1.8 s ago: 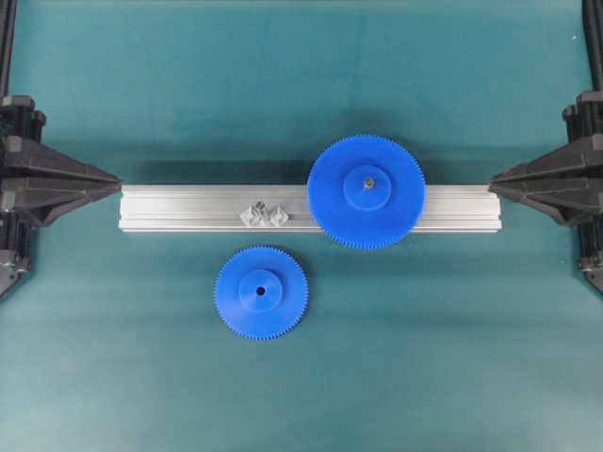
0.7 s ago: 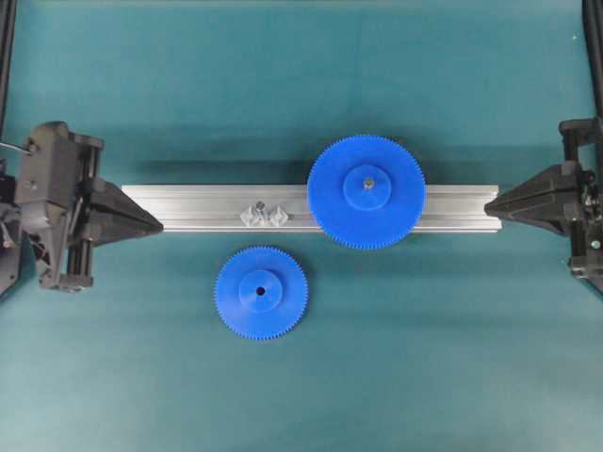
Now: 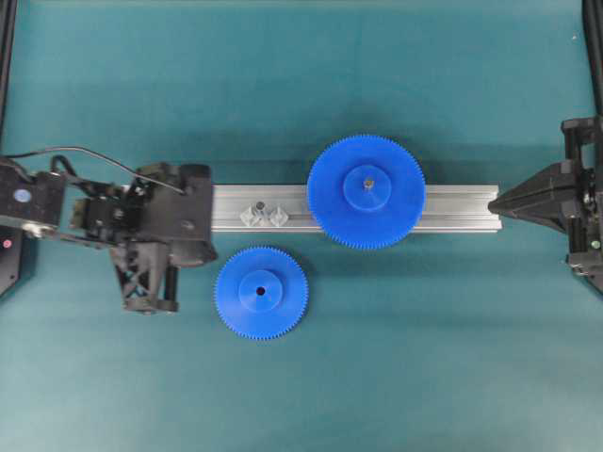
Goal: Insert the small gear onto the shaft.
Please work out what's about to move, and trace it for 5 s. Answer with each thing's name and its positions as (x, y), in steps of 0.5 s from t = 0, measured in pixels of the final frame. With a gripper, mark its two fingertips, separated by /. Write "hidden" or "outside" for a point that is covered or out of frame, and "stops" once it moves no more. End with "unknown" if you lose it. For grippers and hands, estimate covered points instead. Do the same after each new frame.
robot's left gripper: (213, 254)/(213, 259) (242, 267)/(242, 272) (263, 277)/(263, 282) (267, 288)/(267, 293) (265, 289)/(265, 294) (263, 262)/(259, 322) (267, 258)/(263, 320) (267, 259)/(263, 320) (267, 261)/(263, 321) (267, 270)/(264, 316) (268, 270)/(264, 316)

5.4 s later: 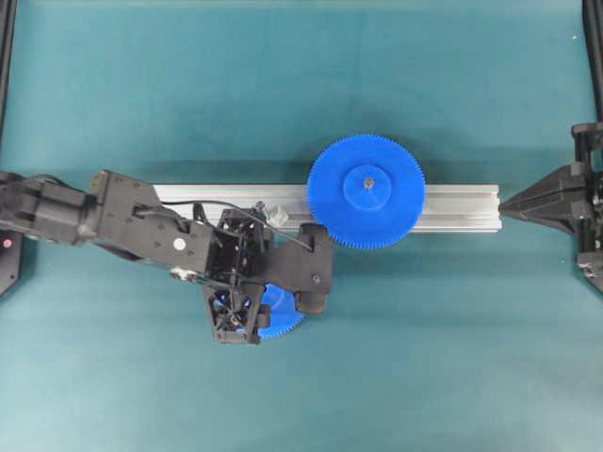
small blue gear: (264, 292) (263, 285) (264, 252) (261, 215) (259, 192) (258, 191) (259, 196) (261, 202) (263, 206) stops
robot's left gripper: (269, 267)/(266, 314) (263, 257)/(258, 307) (269, 218)/(264, 270) (264, 176)/(260, 231) (261, 150)/(257, 205) (263, 153)/(259, 207) (265, 164)/(262, 216) (265, 172)/(262, 221) (269, 177)/(266, 225) (267, 183)/(264, 230) (253, 179)/(251, 227)

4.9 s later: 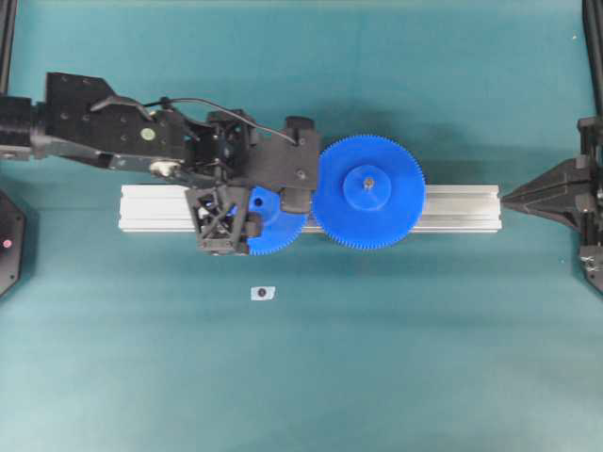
robot's left gripper: (254, 179)/(251, 227) (264, 171)/(261, 218) (265, 170)/(262, 218) (264, 170)/(262, 218) (264, 161)/(265, 221) (271, 144)/(274, 206) (271, 143)/(274, 205) (274, 147)/(275, 210) (266, 136)/(267, 205) (244, 128)/(244, 202) (239, 130)/(240, 206)

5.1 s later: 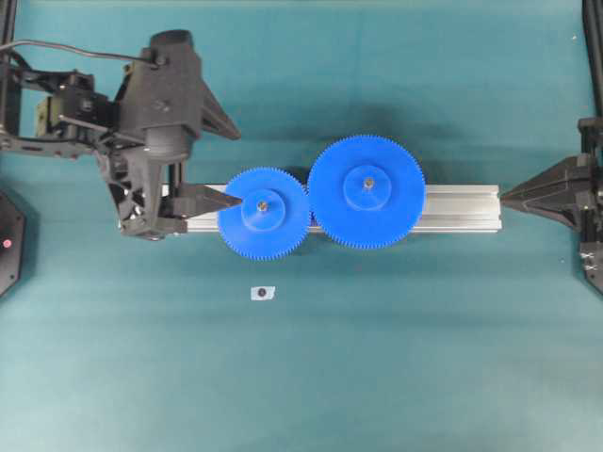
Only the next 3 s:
robot's left gripper: (238, 130)/(238, 206) (226, 134)/(227, 209) (235, 145)/(236, 217) (230, 147)/(230, 219) (230, 147)/(230, 219) (228, 149)/(228, 220) (226, 154)/(226, 224)

